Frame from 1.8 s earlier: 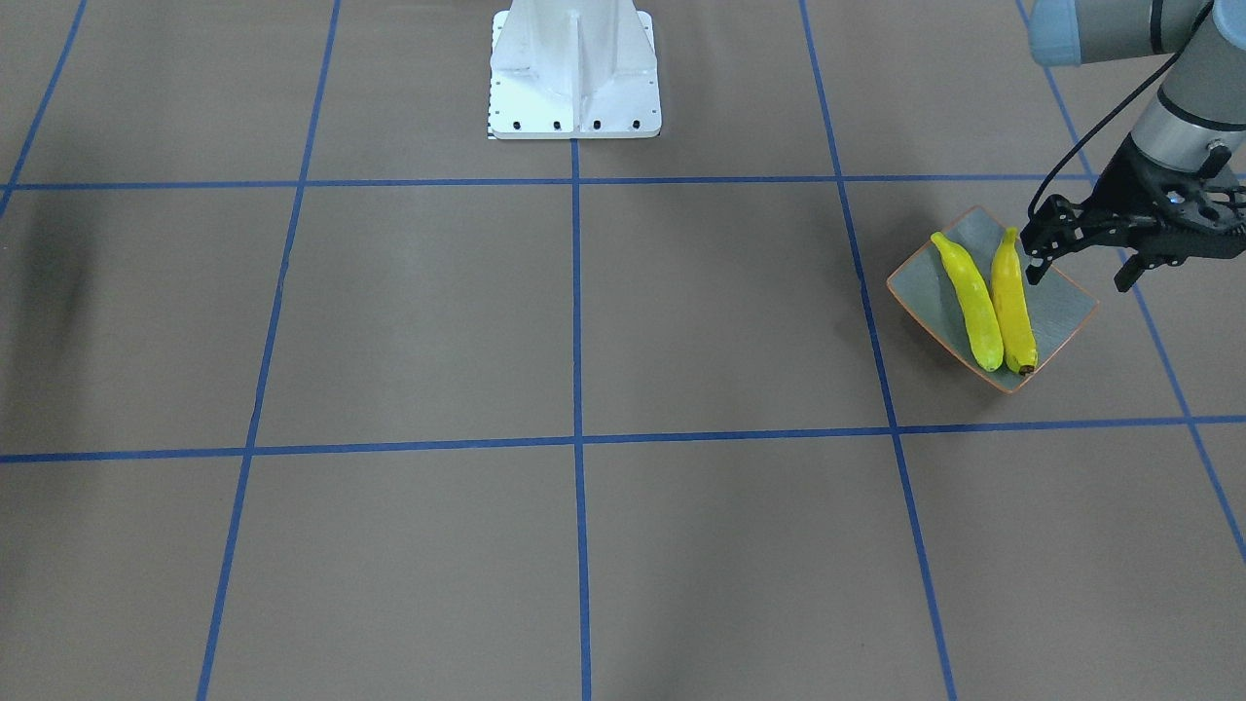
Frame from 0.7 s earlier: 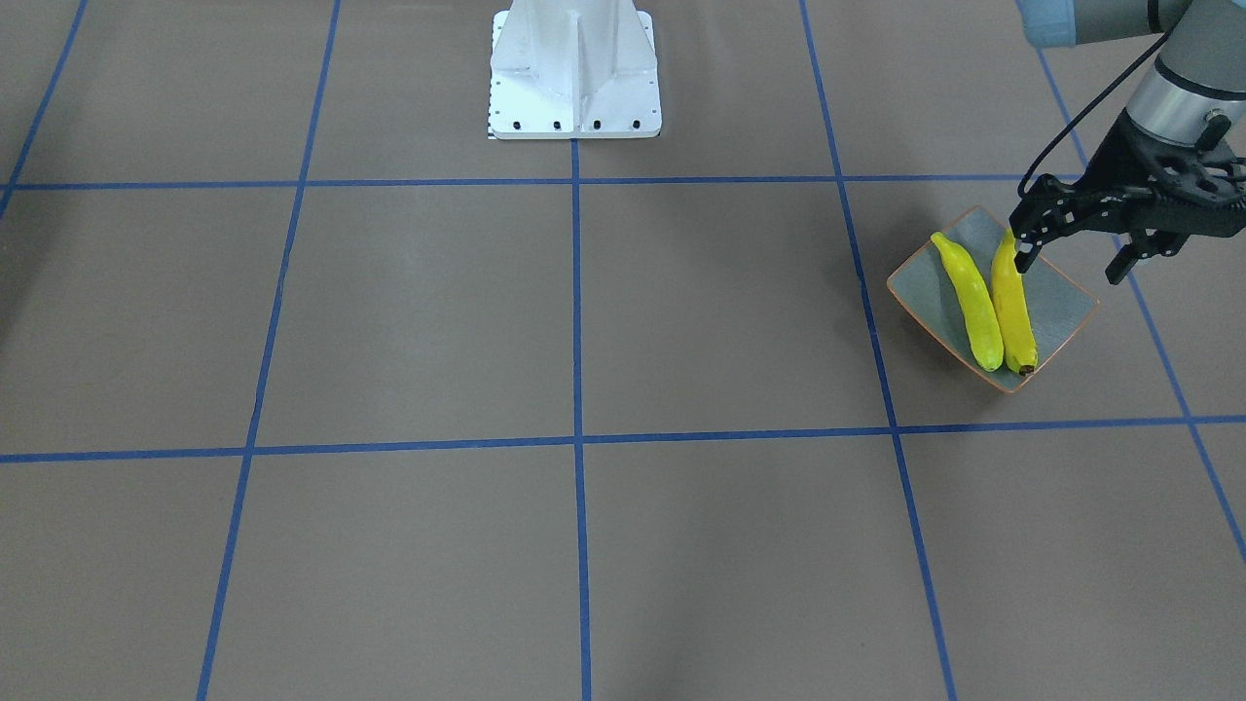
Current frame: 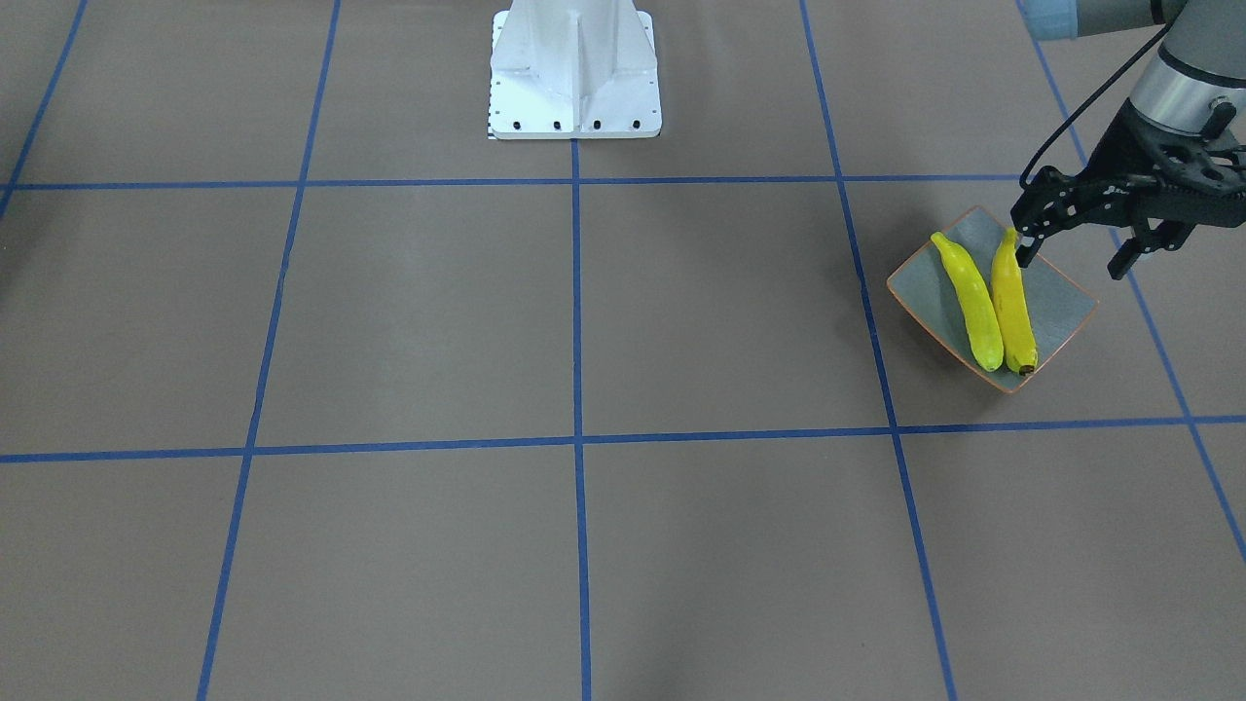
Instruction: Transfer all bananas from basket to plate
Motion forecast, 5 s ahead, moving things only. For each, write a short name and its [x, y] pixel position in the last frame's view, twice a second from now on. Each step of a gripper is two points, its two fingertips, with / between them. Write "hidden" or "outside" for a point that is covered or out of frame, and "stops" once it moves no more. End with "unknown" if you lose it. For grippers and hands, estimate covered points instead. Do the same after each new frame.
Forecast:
robot's left gripper: [1111, 274]/[1025, 263] [1111, 273]/[1025, 262] [1111, 273]/[1025, 262] [1111, 273]/[1025, 262] [1111, 274]/[1025, 262] [1110, 273]/[1024, 261] [1110, 271]/[1024, 259] [1108, 271]/[1022, 259] [1095, 270]/[1011, 257] [1070, 276]/[984, 260] [902, 256]/[821, 229]
robot's right gripper: outside outside outside outside outside outside outside outside outside outside [204, 330]/[161, 347]

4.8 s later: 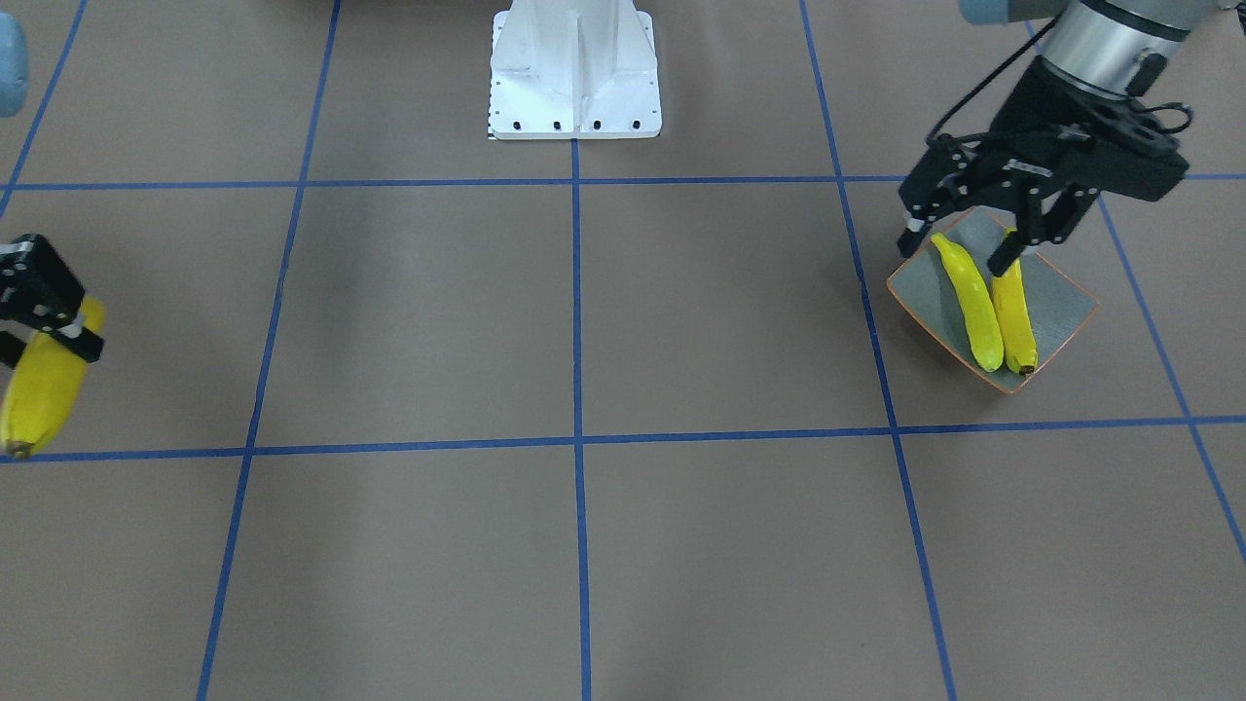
curved yellow banana: [49, 378] [211, 315] [355, 252] [446, 197] [478, 169] [510, 141] [528, 127] [532, 127] [544, 134] [561, 145] [591, 160]
robot's left gripper: [991, 270]/[907, 252] [793, 230]/[720, 184] [692, 192]/[628, 123] [626, 168]/[567, 89] [601, 153]/[545, 69] [588, 141]/[534, 57] [572, 125]/[524, 42] [548, 101]/[519, 49] [545, 95]/[520, 50] [548, 98]/[526, 58] [574, 110]/[552, 73]
robot's right gripper: [122, 355]/[75, 373] [301, 291]/[264, 309] [406, 224]/[376, 245] [500, 158]/[474, 183] [555, 114]/[529, 140] [564, 91]/[539, 119] [564, 88]/[539, 117] [564, 84]/[539, 114] [565, 82]/[535, 120] [559, 54]/[509, 125] [495, 142]/[440, 197]

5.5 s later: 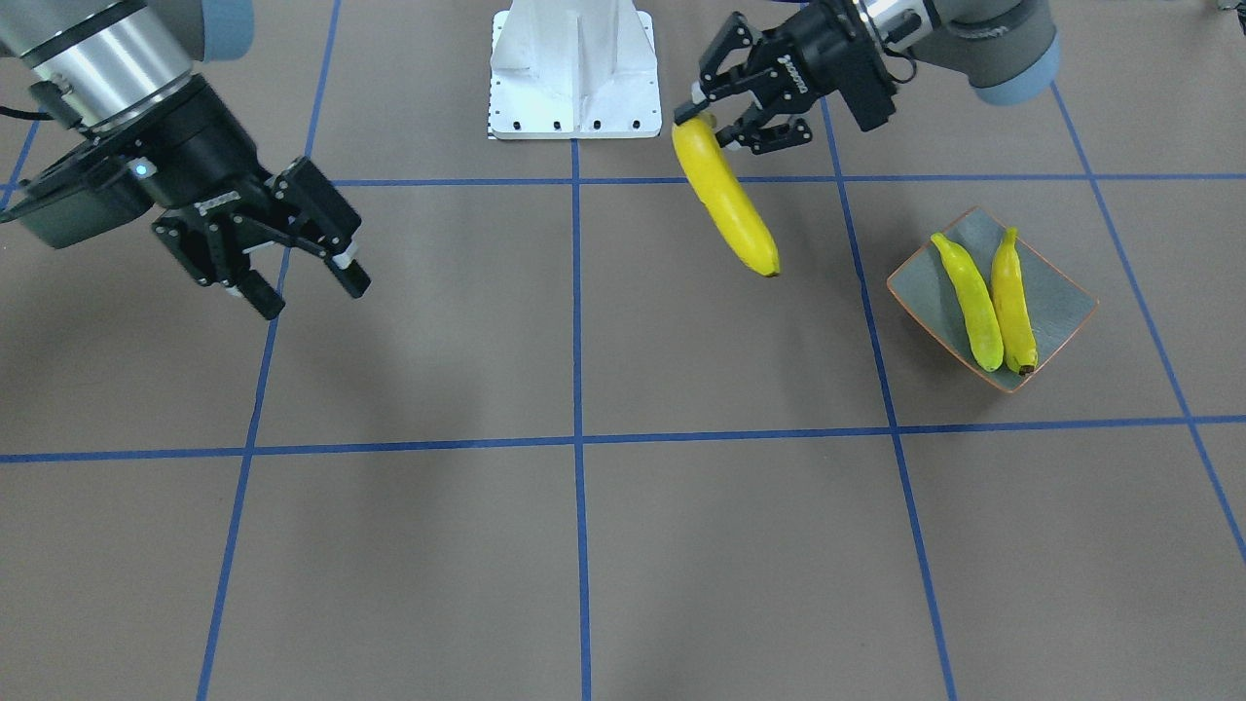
curved yellow banana: [722, 195] [880, 225] [1037, 256] [1124, 286] [1148, 314] [1124, 317] [1099, 316] [1079, 314] [1058, 313] [1047, 312] [1047, 312]
robot's left gripper: [703, 154]/[681, 125] [867, 212]/[845, 193] [1002, 230]/[976, 218] [1092, 254]/[1060, 247] [1111, 281]/[1077, 275] [1087, 285]/[1054, 279] [1074, 279]/[1042, 273] [1069, 275]/[1027, 266] [1086, 275]/[1016, 258] [1076, 267]/[1004, 246] [1076, 256]/[1001, 230]
robot's right gripper: [376, 285]/[301, 310] [183, 354]/[98, 377] outside outside outside outside outside outside outside outside outside

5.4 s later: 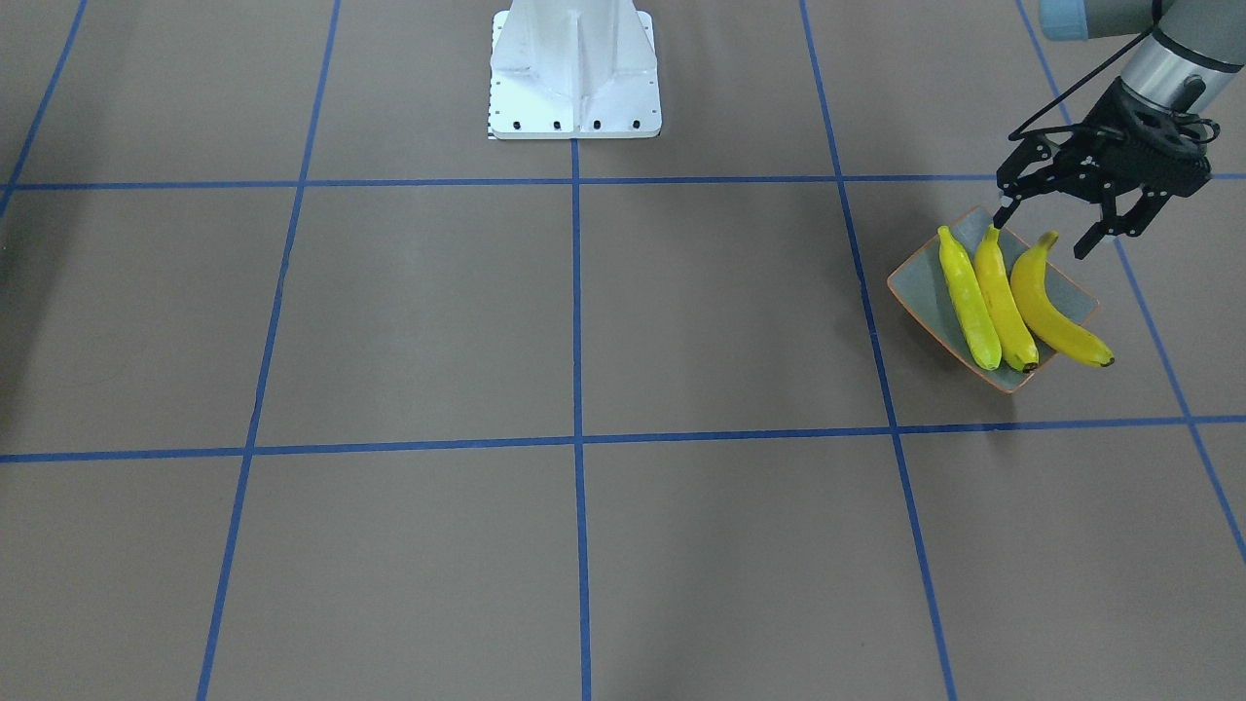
robot's left gripper: [1074, 255]/[999, 227] [1072, 253]/[997, 225] [1072, 252]/[997, 223] [1072, 251]/[996, 222] [1072, 251]/[997, 222] [1073, 251]/[997, 222] [1074, 250]/[998, 221] [1073, 248]/[998, 219] [1050, 243]/[974, 213] [939, 232]/[867, 191] [791, 178]/[724, 130]
robot's right gripper: outside outside outside outside outside outside outside outside outside outside [106, 303]/[64, 328]

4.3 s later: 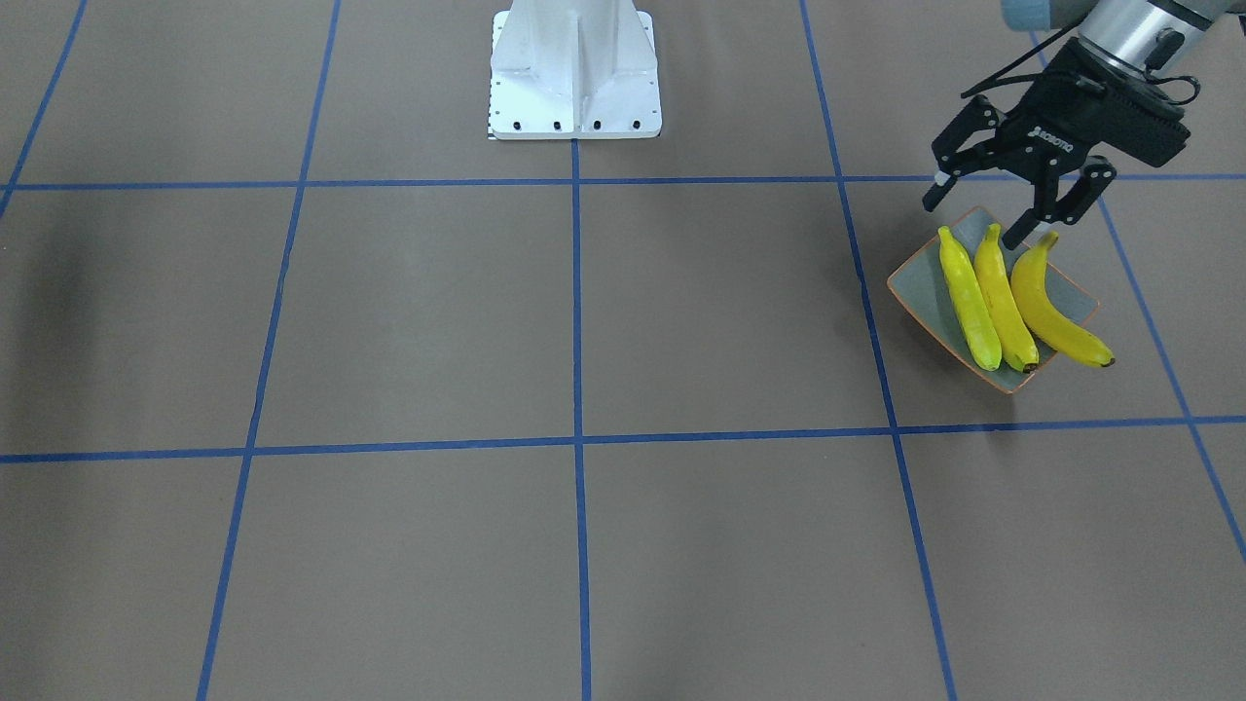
plump yellow banana: hidden hidden [274, 313] [348, 283] [488, 225] [535, 192] [569, 163] [592, 144] [594, 139] [591, 137] [605, 149]
robot's left gripper: [1002, 244]/[928, 209] [861, 210]/[791, 165] [743, 147]/[677, 95] [668, 140]/[601, 83] [644, 152]/[576, 95] [638, 169]/[572, 116] [632, 170]/[569, 118] [631, 192]/[570, 143] [600, 177]/[555, 136] [580, 166]/[554, 141] [584, 170]/[558, 147]
robot's right gripper: outside [7, 334]/outside [202, 260]/[163, 286] [384, 217]/[349, 244] [499, 156]/[465, 185] [559, 115]/[527, 146] [582, 104]/[550, 134] [592, 76]/[560, 107] [594, 74]/[562, 106] [594, 74]/[563, 106] [601, 45]/[534, 114]

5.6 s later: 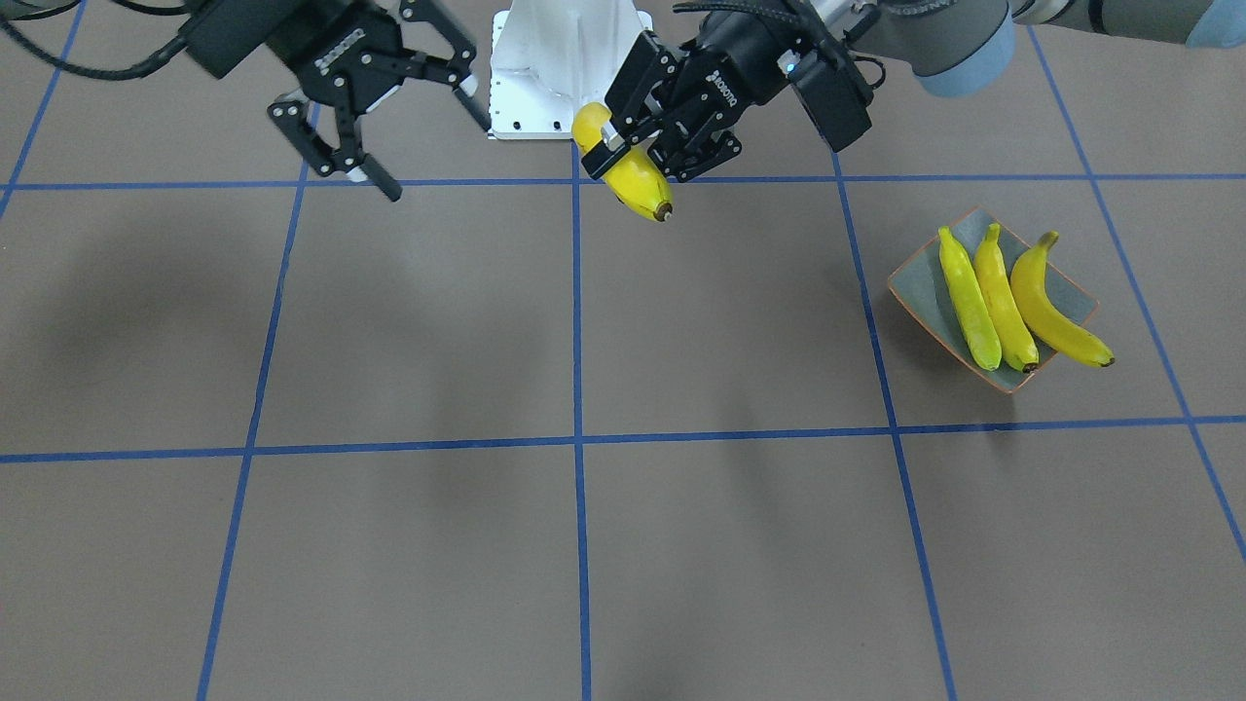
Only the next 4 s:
plump yellow banana: [623, 164] [745, 192] [862, 222] [970, 256] [1025, 276] [1011, 281] [996, 285] stops
robot's left gripper: [617, 194]/[591, 173] [716, 216]/[692, 197] [869, 253]/[842, 238] [975, 296]/[941, 285] [1052, 298]/[1018, 287] [1027, 294]/[997, 282] [1012, 297]/[967, 277] [1023, 299]/[954, 267] [1116, 297]/[1035, 269]
robot's right gripper: [495, 118]/[417, 186] [310, 302]/[221, 353] [78, 428]/outside outside outside outside outside outside outside

